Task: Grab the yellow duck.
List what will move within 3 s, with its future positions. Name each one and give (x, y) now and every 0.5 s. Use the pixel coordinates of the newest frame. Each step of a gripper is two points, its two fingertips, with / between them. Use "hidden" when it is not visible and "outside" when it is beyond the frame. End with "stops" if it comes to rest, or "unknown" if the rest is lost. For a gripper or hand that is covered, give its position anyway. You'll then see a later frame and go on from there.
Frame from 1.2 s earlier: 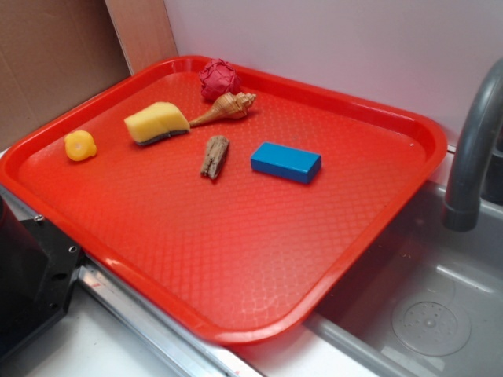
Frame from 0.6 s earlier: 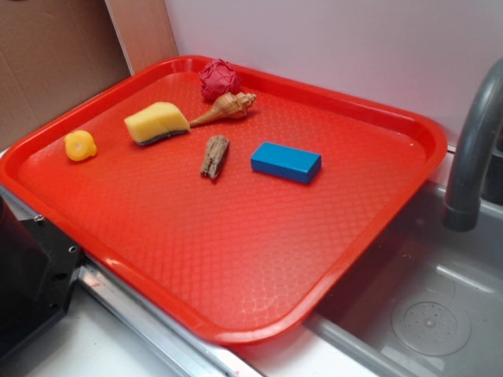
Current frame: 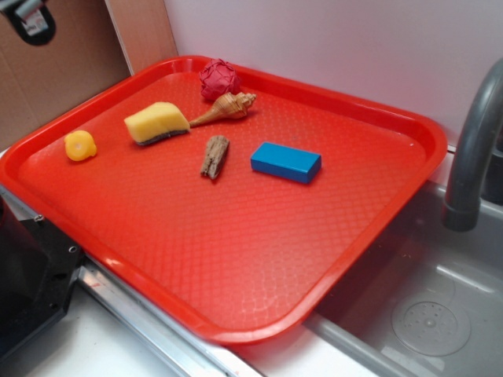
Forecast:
robot's right gripper: (29, 14)/(52, 32) (67, 57)/(83, 81) (74, 90)/(90, 118) (78, 119)/(96, 150) (78, 132)/(94, 159) (83, 139)/(95, 158) (82, 134)/(101, 149)

